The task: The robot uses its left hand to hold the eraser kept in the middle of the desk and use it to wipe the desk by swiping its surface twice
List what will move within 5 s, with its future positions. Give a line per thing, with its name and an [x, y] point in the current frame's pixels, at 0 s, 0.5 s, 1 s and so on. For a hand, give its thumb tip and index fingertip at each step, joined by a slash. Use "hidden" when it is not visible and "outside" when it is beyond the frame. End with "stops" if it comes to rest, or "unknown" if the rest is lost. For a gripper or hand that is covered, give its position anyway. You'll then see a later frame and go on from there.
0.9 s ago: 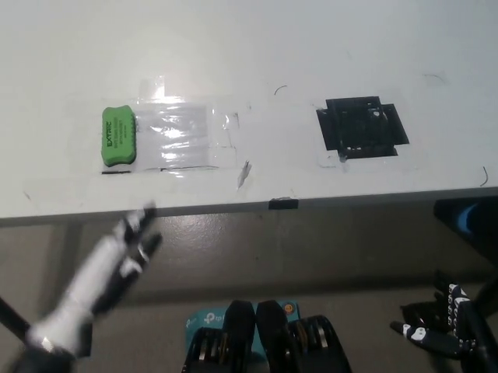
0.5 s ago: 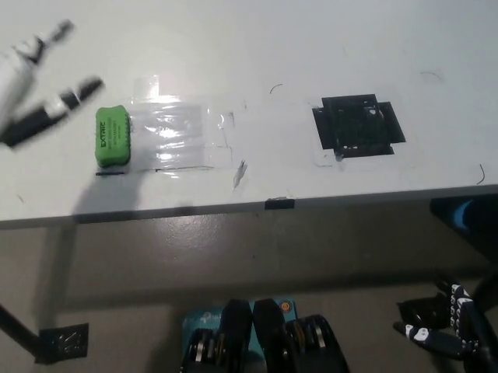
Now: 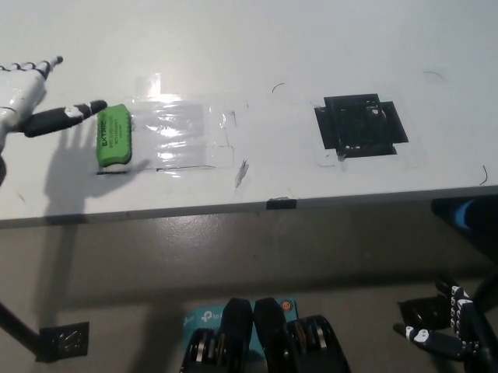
green eraser: [114, 136] [114, 136] [114, 136] [114, 136] [114, 136] [113, 136] [112, 138] [117, 137] [121, 137] [140, 135] [209, 135]
left robot hand: [105, 104]/[61, 58] [147, 91]/[102, 40] [177, 107]/[132, 61] [169, 135]/[125, 98] [178, 152]/[136, 120] [187, 152]/[146, 119] [184, 159]/[142, 126] [186, 150]/[143, 123] [192, 150]/[148, 124] [214, 150]/[169, 123] [281, 158]/[238, 126]
right robot hand: [395, 327]/[440, 278] [394, 329]/[439, 280] [394, 329]/[437, 281] [392, 329]/[435, 280] [393, 325]/[437, 275] [394, 321]/[440, 270] [397, 318]/[443, 266] [398, 312]/[446, 260] [400, 312]/[447, 260] [398, 310]/[445, 257] [389, 307]/[435, 255]

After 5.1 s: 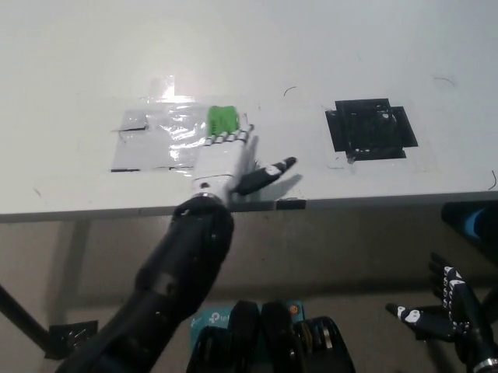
green eraser: [223, 135] [314, 147] [340, 153] [333, 152] [301, 146] [218, 134] [153, 138] [109, 143] [106, 144] hidden [106, 157]
left robot hand: [295, 159]/[251, 127] [387, 200]/[345, 151] [411, 221]/[376, 162] [404, 215]/[367, 160] [369, 198]/[331, 148] [284, 180]/[248, 134] [223, 177]/[183, 134] [184, 175]/[140, 136] [182, 169]/[137, 130] [185, 142]/[140, 91] [186, 138]/[140, 71]
right robot hand: [387, 307]/[433, 255] [384, 302]/[432, 256] [394, 298]/[452, 257] [402, 297]/[464, 259] [407, 299]/[473, 264] [411, 300]/[476, 268] [419, 303]/[484, 270] [426, 307]/[493, 275] [430, 309]/[496, 279] [438, 311]/[496, 285] [442, 315]/[496, 291]

